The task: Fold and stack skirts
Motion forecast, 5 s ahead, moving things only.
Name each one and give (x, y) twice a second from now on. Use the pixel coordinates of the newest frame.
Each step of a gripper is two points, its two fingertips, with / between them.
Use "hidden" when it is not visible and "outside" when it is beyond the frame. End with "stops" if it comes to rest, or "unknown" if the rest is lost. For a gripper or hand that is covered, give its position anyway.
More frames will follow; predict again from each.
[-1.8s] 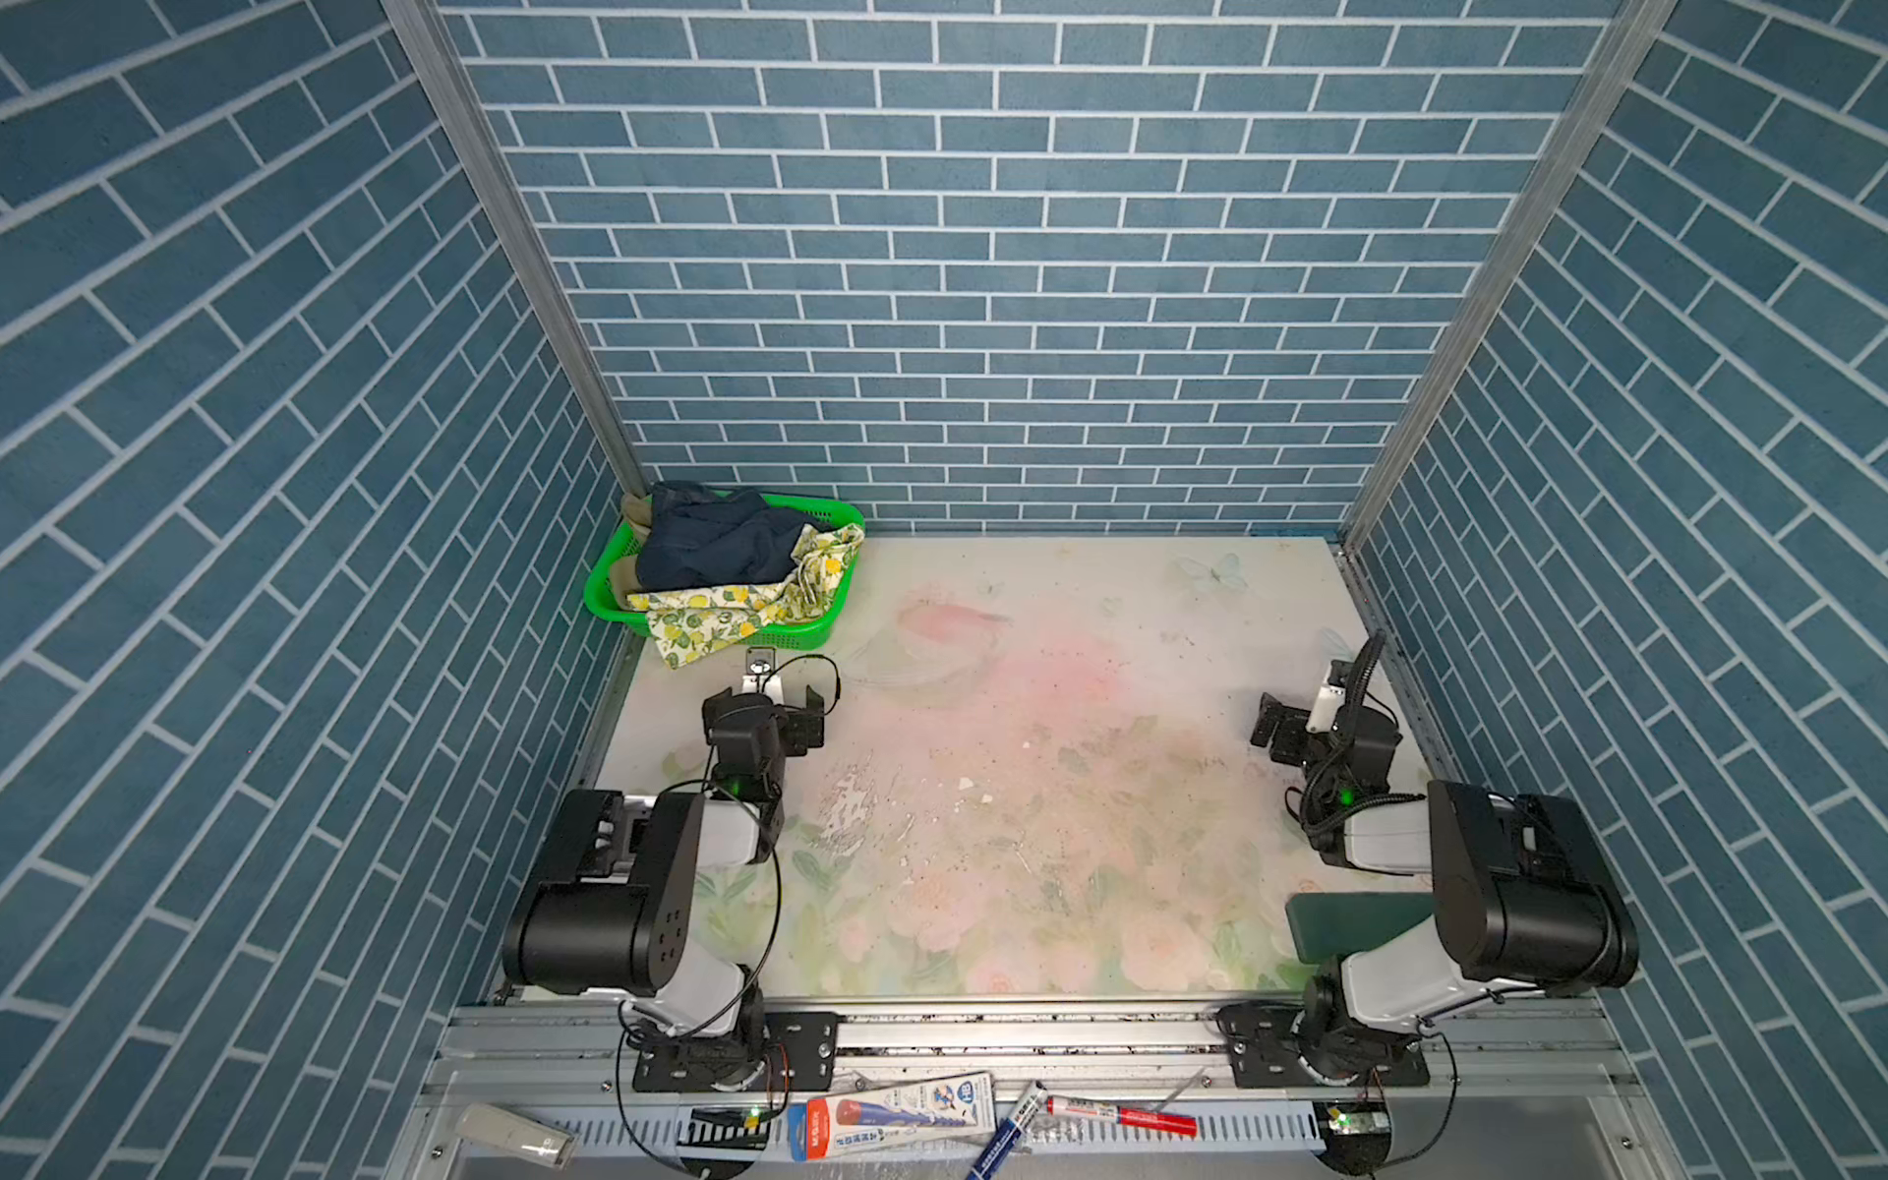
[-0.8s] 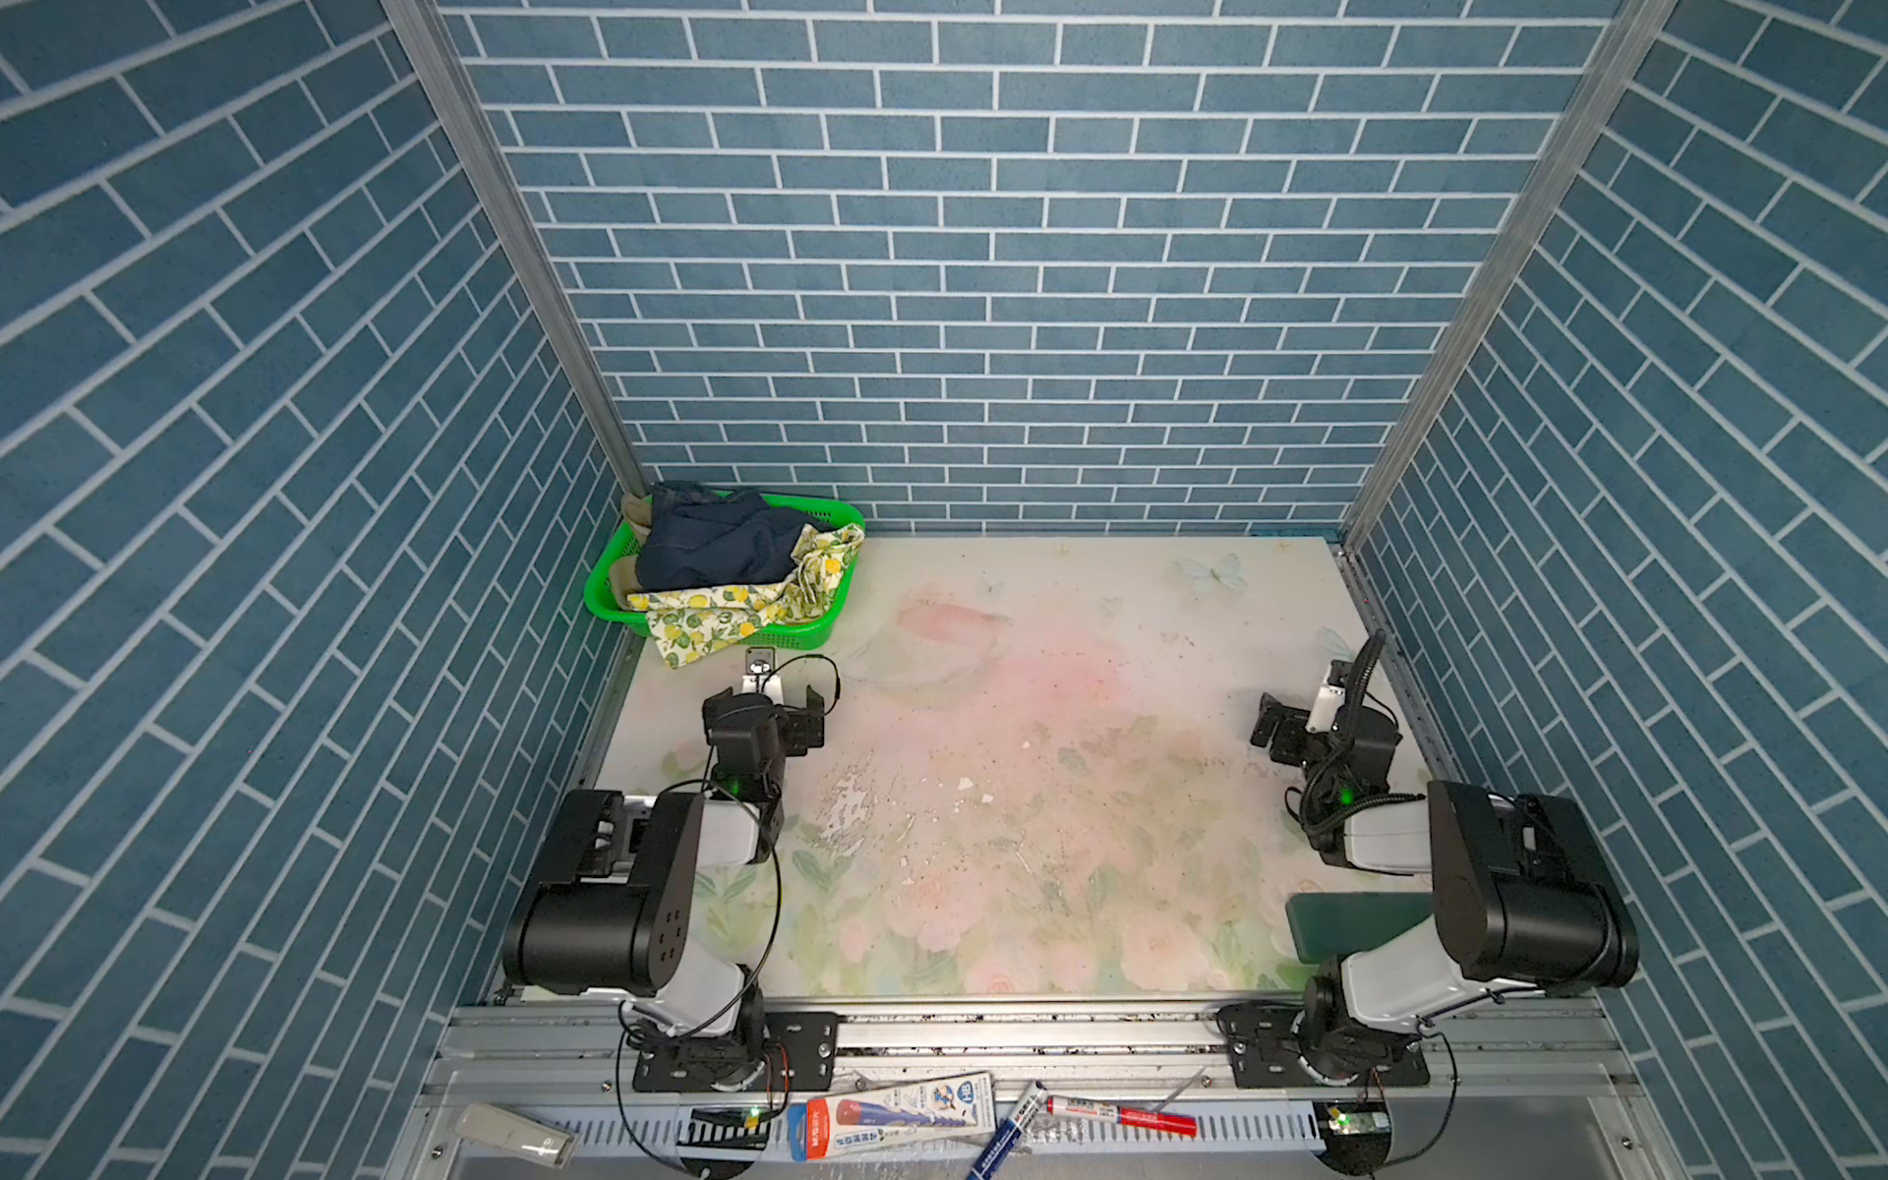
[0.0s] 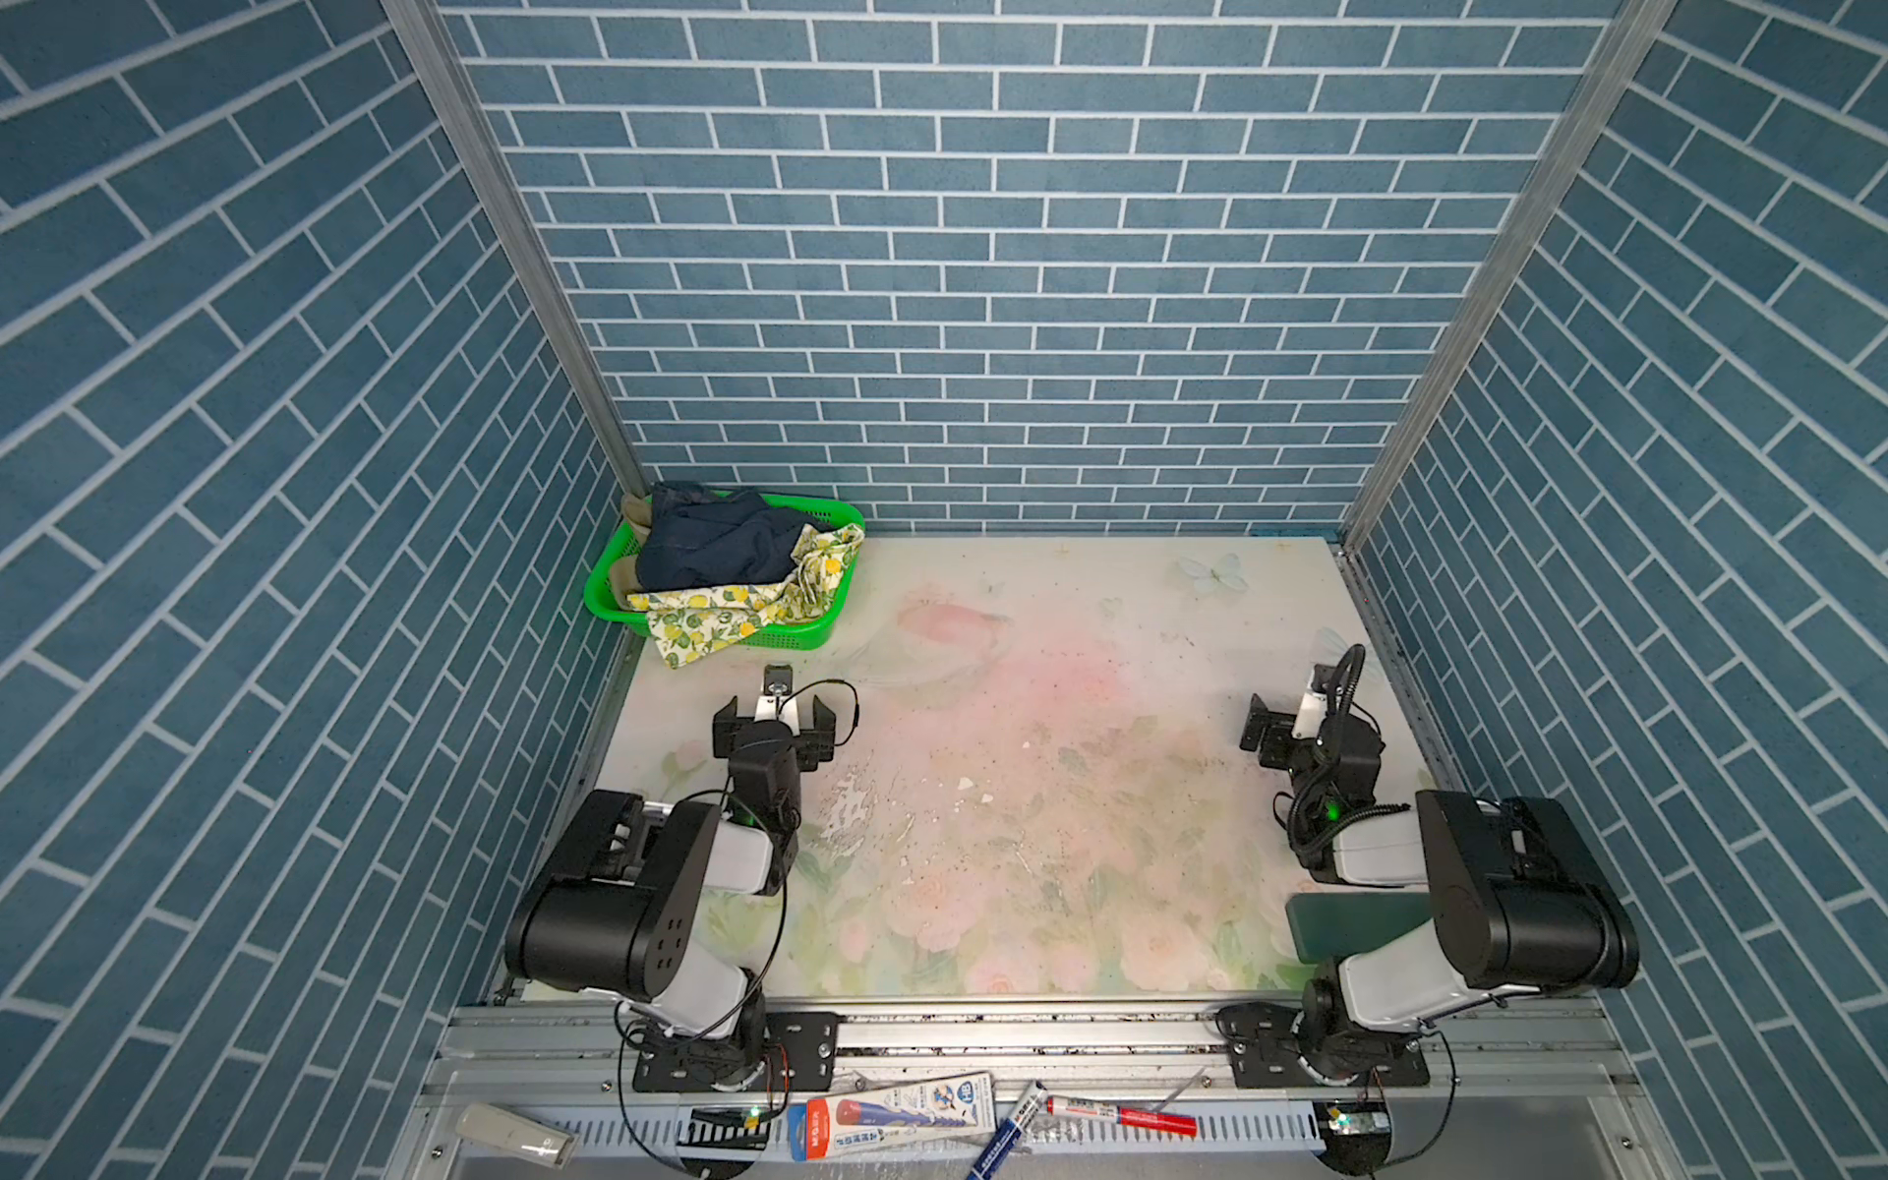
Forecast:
dark blue denim skirt: (720, 537) (720, 537) (720, 537) (720, 537) (720, 537) (743, 539) (777, 476) (928, 530) (1024, 649) (1103, 755) (1102, 753)
robot's left gripper: (742, 699)/(815, 700) (732, 641)/(816, 636) (693, 595)/(777, 577) (710, 569)/(777, 550) (738, 548)/(763, 541) (728, 478)/(728, 478) (729, 359)/(730, 359) (958, 392)/(958, 392) (971, 628)/(1034, 634) (926, 710)/(990, 716) (905, 732)/(970, 732)
robot's right gripper: (1255, 698)/(1327, 708) (1293, 678)/(1372, 697) (1271, 680)/(1347, 695) (1177, 685)/(1240, 675) (1104, 710)/(1158, 679) (1118, 688)/(1177, 661) (1122, 646)/(1186, 631) (1216, 622)/(1281, 636) (1228, 664)/(1297, 681) (1164, 680)/(1225, 690) (1073, 677)/(1121, 673)

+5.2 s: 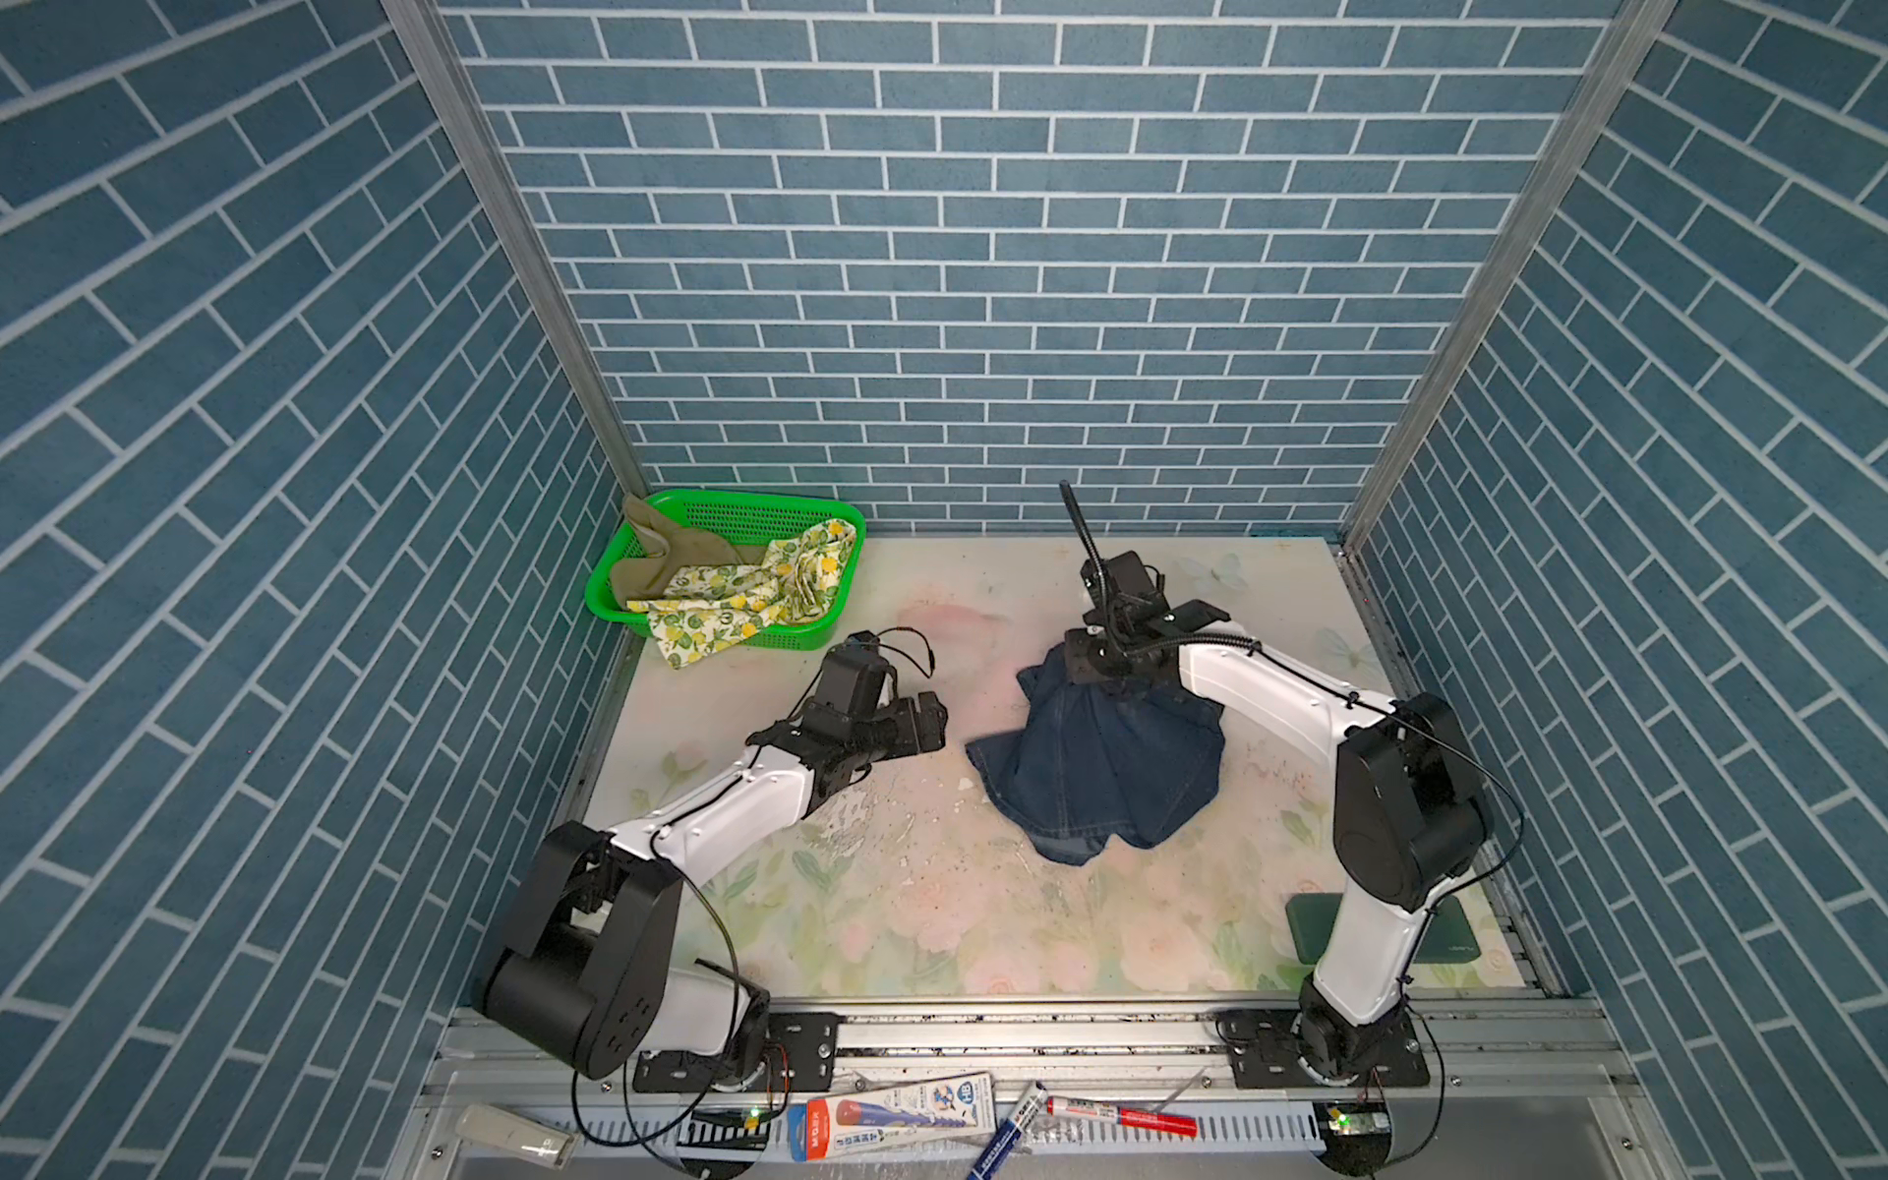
dark blue denim skirt: (1100, 752) (1038, 581) (1068, 684) (1074, 705) (1074, 705) (1083, 708) (1086, 726) (1096, 728) (1108, 731) stops
robot's left gripper: (885, 725)/(947, 715) (872, 659)/(930, 642) (903, 726)/(961, 713) (942, 751)/(995, 737) (925, 731)/(978, 715) (910, 739)/(964, 720) (908, 742)/(962, 725) (912, 739)/(967, 723) (913, 718)/(966, 701) (935, 707)/(983, 690) (970, 663)/(1012, 644)
robot's right gripper: (1080, 659)/(1081, 659) (1114, 541)/(1116, 541) (1164, 705)/(1227, 713) (1106, 666)/(1161, 663) (1070, 621)/(1072, 621) (1163, 660)/(1166, 660) (1149, 683)/(1210, 682) (1080, 648)/(1127, 632) (1192, 589)/(1196, 589) (1243, 646)/(1248, 647) (1241, 646)/(1245, 647)

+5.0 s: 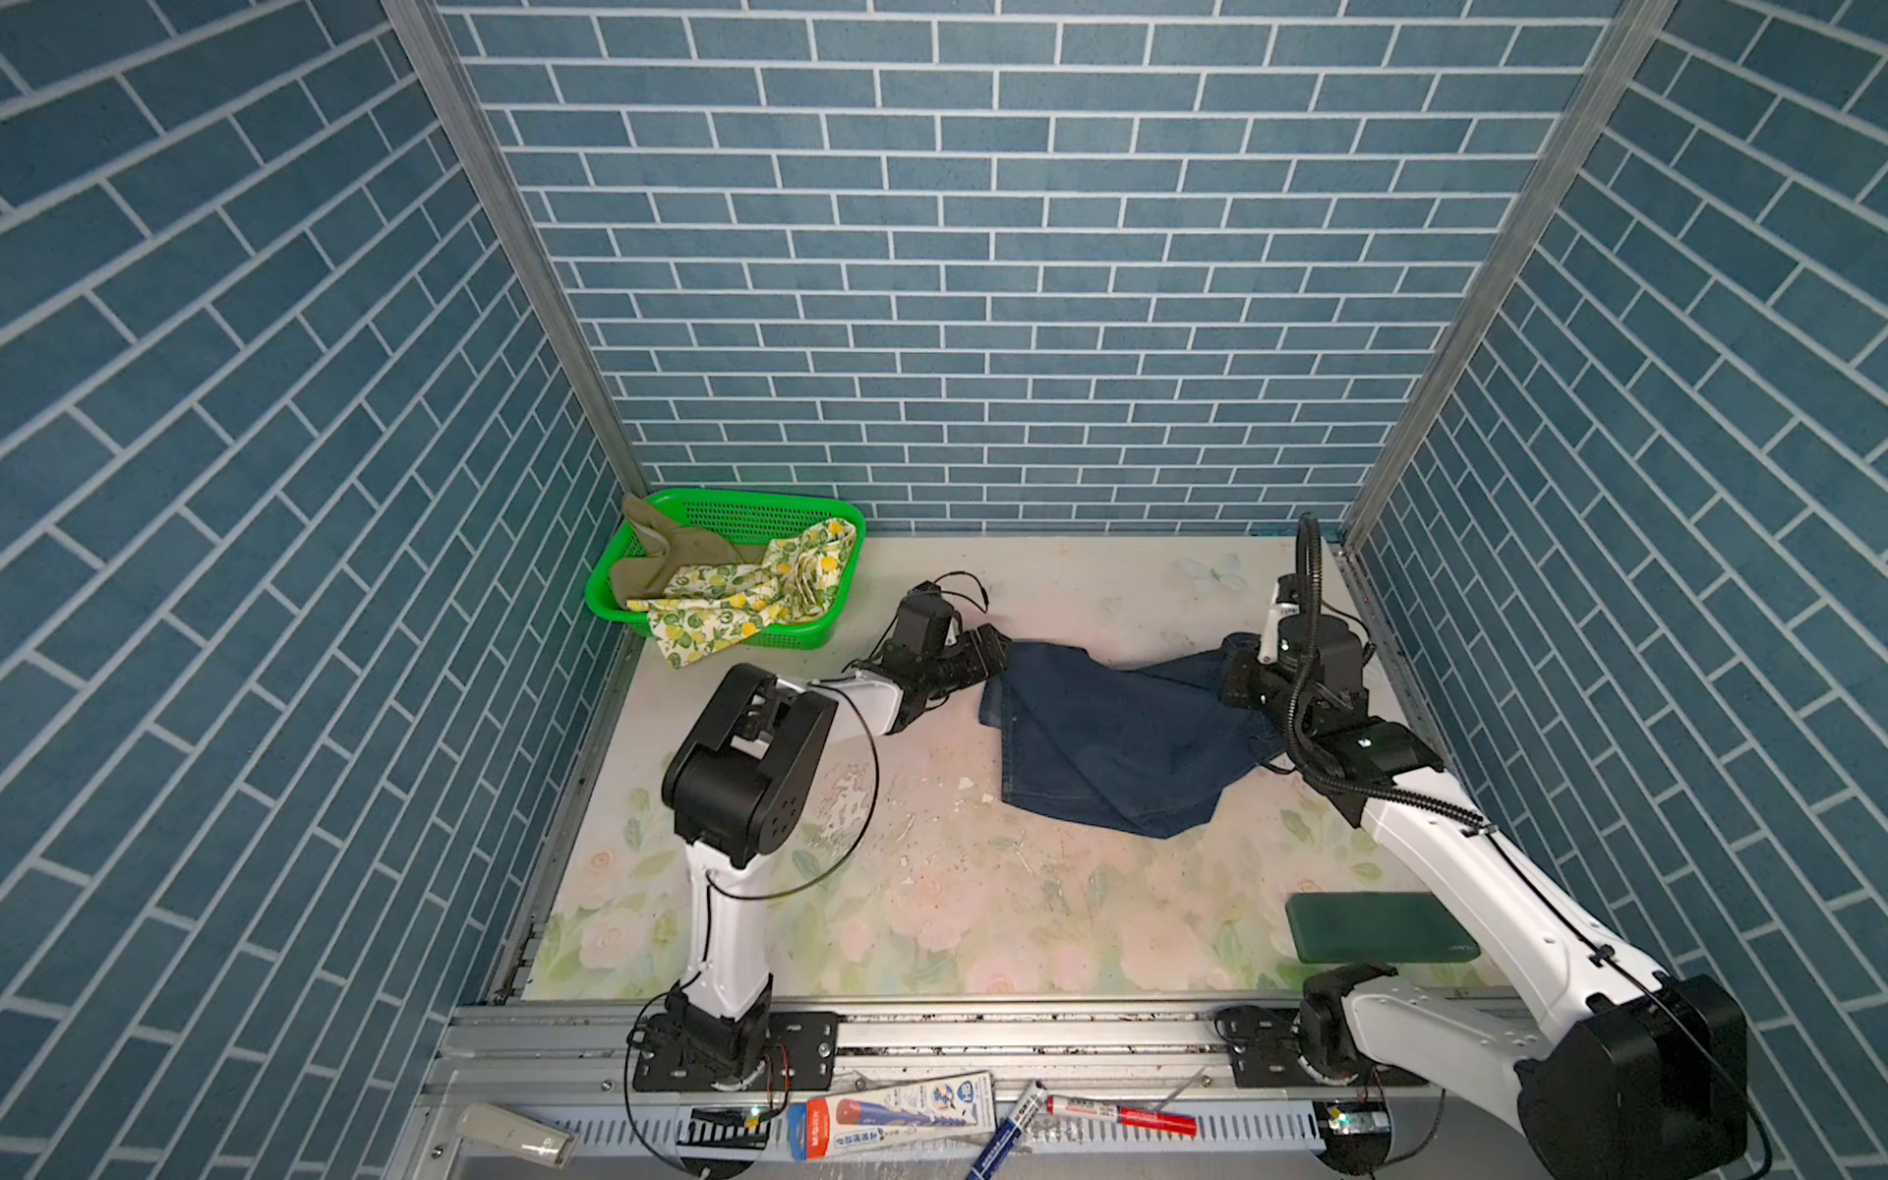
dark blue denim skirt: (1121, 735) (1130, 711) (1174, 587) (1155, 565) (1136, 544) (1131, 524) (1097, 666) (1083, 720) stops
robot's left gripper: (970, 663)/(1012, 644) (1015, 620)/(1016, 619) (993, 459)/(994, 459) (979, 528)/(980, 528) (961, 431)/(962, 431) (942, 392)/(943, 392) (897, 632)/(931, 624) (874, 651)/(921, 640) (896, 694)/(947, 688) (897, 669)/(949, 663) (892, 671)/(945, 664)
robot's right gripper: (1241, 646)/(1245, 647) (1258, 621)/(1263, 621) (1330, 483)/(1334, 484) (1344, 565)/(1349, 566) (1388, 471)/(1392, 472) (1277, 431)/(1281, 433) (1233, 653)/(1287, 665) (1222, 686)/(1276, 706) (1181, 718)/(1195, 725) (1152, 758)/(1165, 759) (1161, 770)/(1170, 771)

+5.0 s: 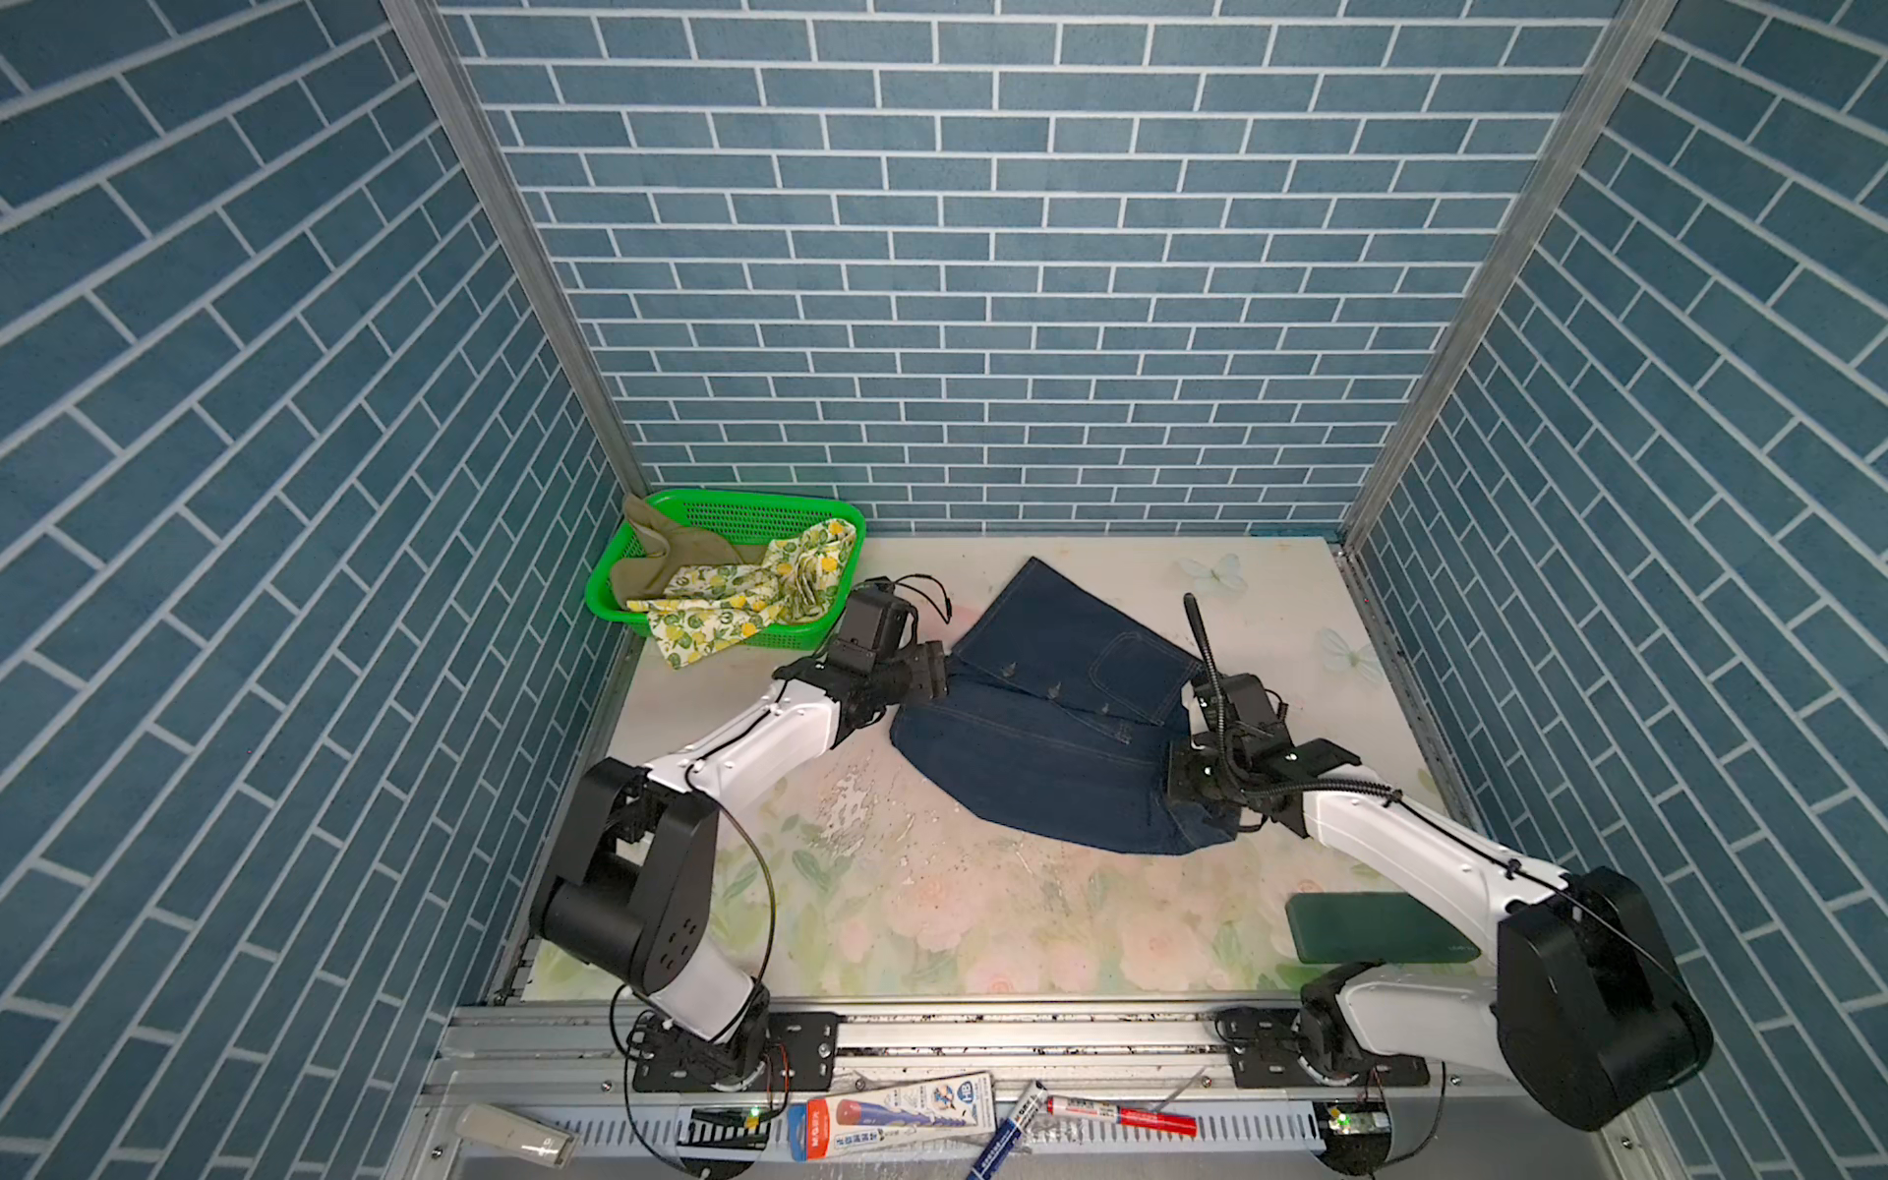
robot's left gripper: (892, 671)/(945, 664) (896, 656)/(949, 649) (897, 666)/(950, 660) (941, 672)/(997, 673) (970, 693)/(970, 693) (907, 796)/(944, 790) (921, 701)/(982, 699) (939, 730)/(998, 737) (937, 728)/(997, 736) (924, 748)/(984, 755) (885, 815)/(945, 818)
robot's right gripper: (1162, 770)/(1169, 771) (1117, 813)/(1128, 809) (1146, 795)/(1192, 784) (1184, 750)/(1238, 752) (1168, 695)/(1218, 702) (1168, 700)/(1216, 710) (1206, 684)/(1252, 701) (1220, 696)/(1257, 719) (1215, 649)/(1244, 670) (1225, 608)/(1259, 630) (1187, 726)/(1231, 737)

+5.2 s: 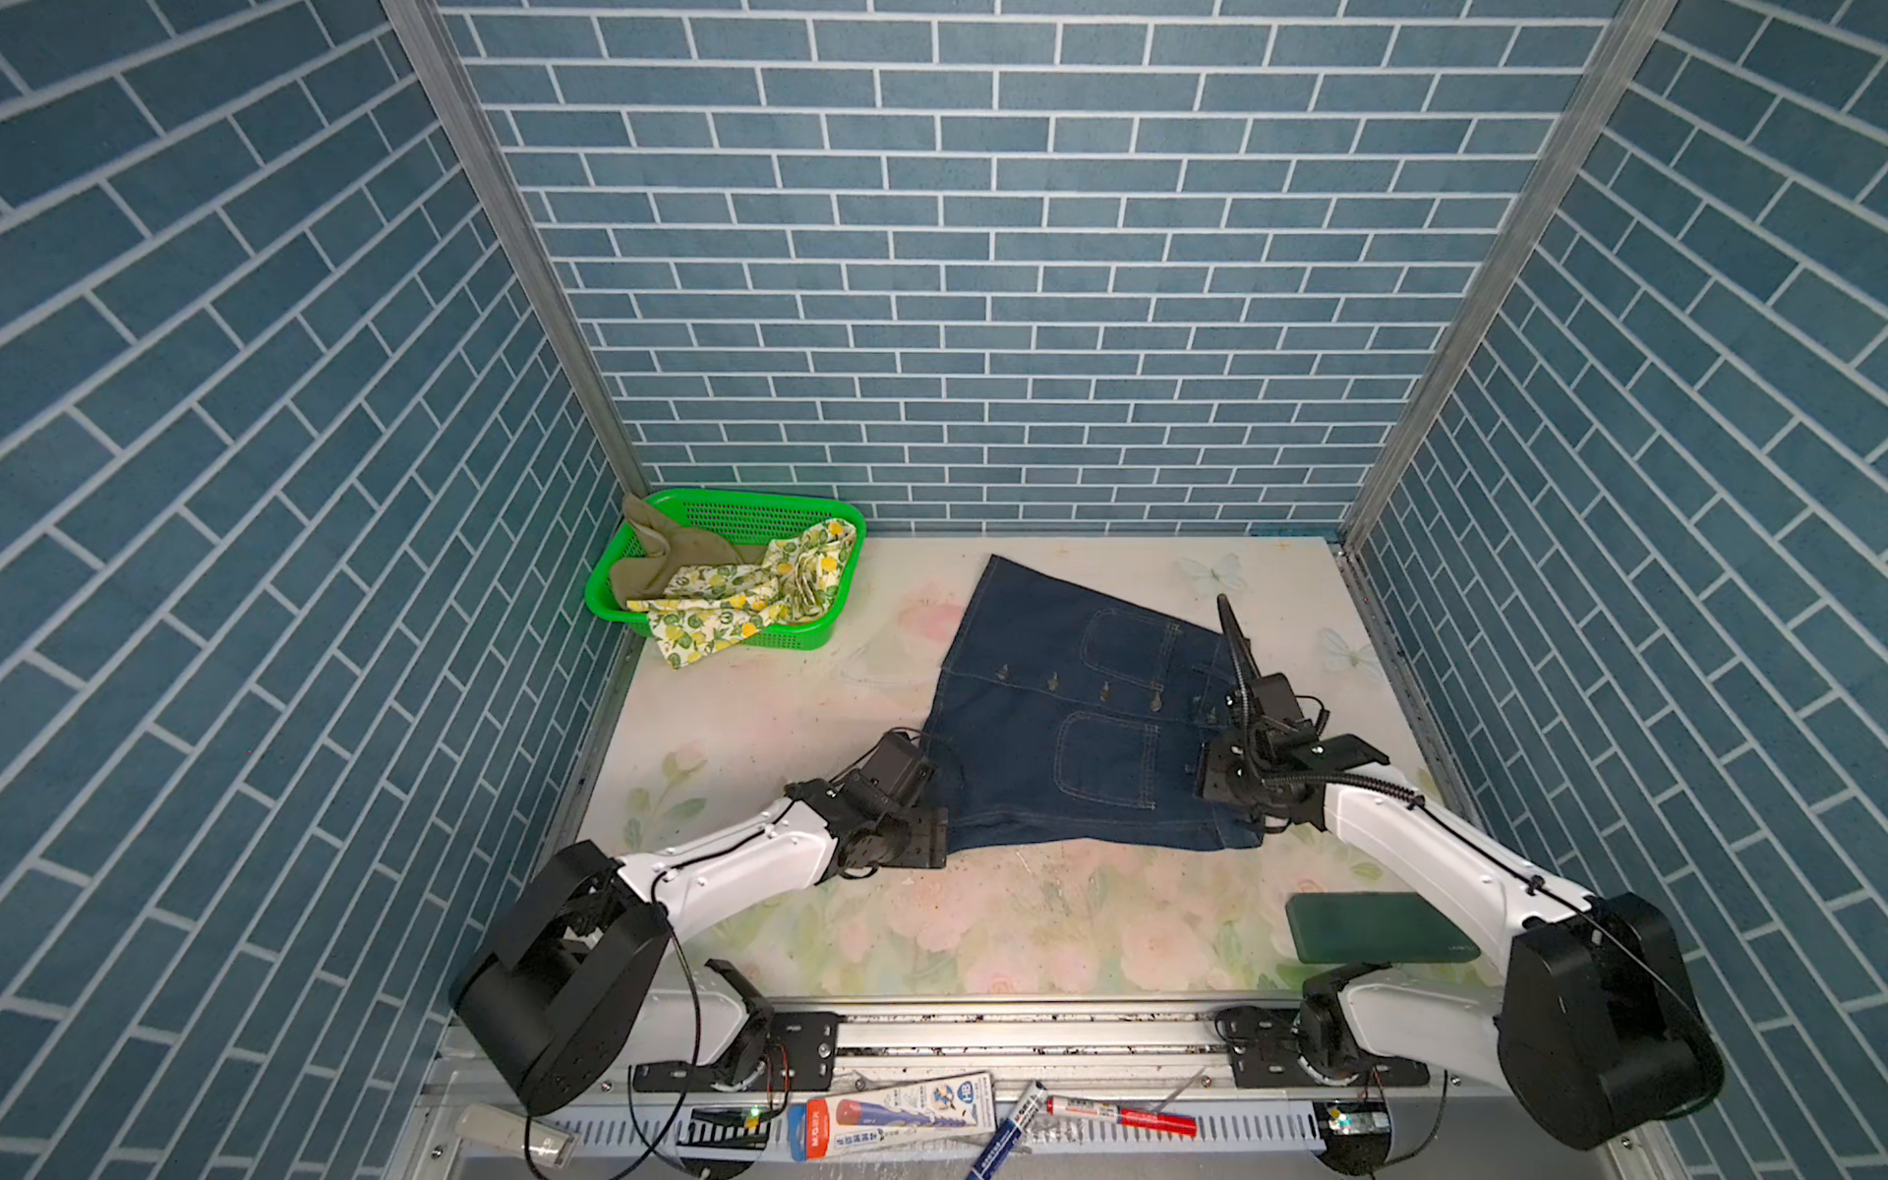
dark blue denim skirt: (1089, 720) (1089, 720) (1080, 714) (1078, 718) (1077, 721) (1077, 723) (1079, 716) (1067, 734) (1056, 752) stops
robot's left gripper: (885, 840)/(944, 841) (938, 836)/(945, 836) (906, 809)/(907, 809) (876, 804)/(906, 801) (871, 814)/(912, 809) (896, 828)/(928, 827) (905, 804)/(906, 804) (868, 796)/(868, 796) (848, 761)/(910, 761) (951, 593)/(1014, 606) (943, 572)/(989, 577)
robot's right gripper: (1198, 775)/(1245, 786) (1208, 811)/(1250, 822) (1228, 813)/(1230, 813) (1239, 807)/(1259, 815) (1235, 810)/(1272, 824) (1227, 827)/(1240, 832) (1243, 821)/(1244, 822) (1228, 826)/(1229, 826) (1233, 775)/(1286, 800) (1217, 660)/(1258, 685) (1205, 645)/(1241, 665)

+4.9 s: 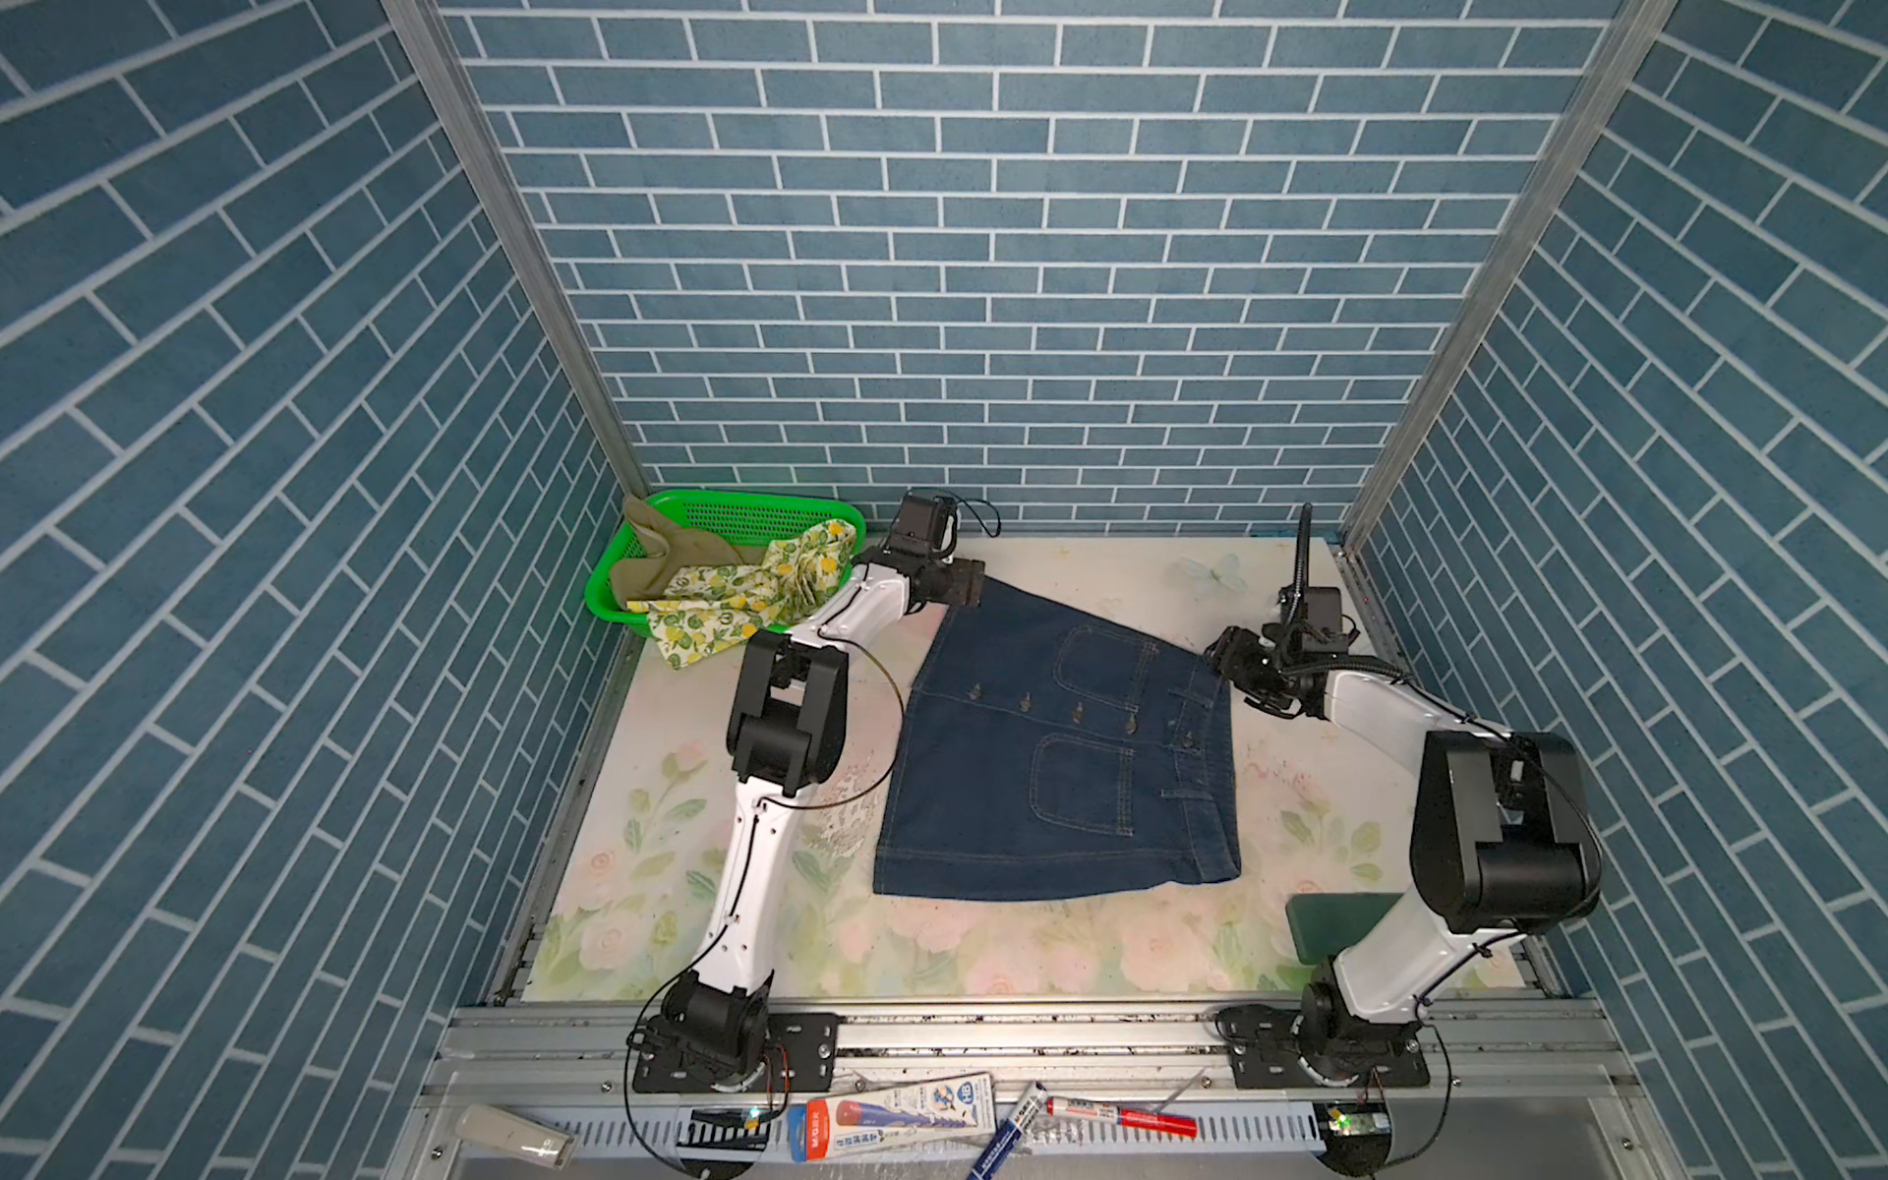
dark blue denim skirt: (1056, 752) (1056, 752) (1060, 749) (1071, 737) (1078, 725) (1083, 719) (1086, 753) stops
robot's left gripper: (934, 575)/(983, 582) (974, 573)/(993, 573) (989, 578)/(990, 578) (989, 568)/(989, 568) (964, 527)/(965, 527) (931, 619)/(932, 619) (929, 711)/(930, 711) (934, 772)/(934, 772) (952, 770)/(953, 770) (954, 780)/(955, 780) (950, 789)/(951, 789)
robot's right gripper: (1206, 652)/(1242, 673) (1205, 640)/(1240, 660) (1208, 655)/(1235, 673) (1207, 636)/(1208, 637) (1211, 595)/(1212, 596) (1222, 603)/(1223, 604) (1233, 679)/(1234, 679) (1243, 744)/(1244, 745) (1235, 757)/(1263, 775) (1225, 754)/(1253, 778) (1239, 758)/(1240, 759)

